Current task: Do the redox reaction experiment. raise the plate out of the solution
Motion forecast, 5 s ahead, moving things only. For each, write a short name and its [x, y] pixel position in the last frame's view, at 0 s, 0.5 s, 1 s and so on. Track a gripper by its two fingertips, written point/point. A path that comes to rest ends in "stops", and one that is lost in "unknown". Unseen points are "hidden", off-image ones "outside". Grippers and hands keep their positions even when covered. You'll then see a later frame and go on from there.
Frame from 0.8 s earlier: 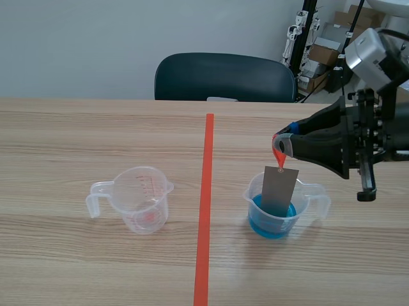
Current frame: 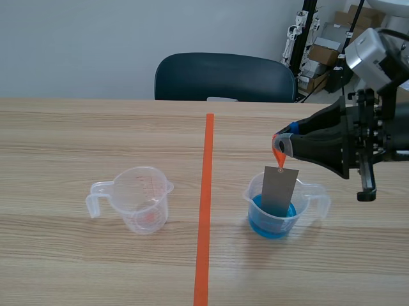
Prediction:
metal plate with orange ribbon: [277, 193] [284, 177] [279, 176] [278, 169] [280, 159] [281, 149] [299, 124] [318, 99] [323, 93] [327, 90] [327, 90]
robot's left gripper: outside outside outside [23, 214]/[23, 214] [93, 199]/[93, 199] [125, 176]/[125, 176] [136, 149]/[136, 149] [161, 141]/[161, 141] [170, 122]/[170, 122] [184, 120]/[184, 120] [191, 119]/[191, 119]
robot's right gripper: [283, 139]/[283, 138] [298, 111]/[298, 110] [287, 108]/[288, 107] [288, 109]/[288, 108] [295, 80]/[295, 79] [305, 56]/[305, 55] [344, 10]/[344, 9] outside outside outside outside

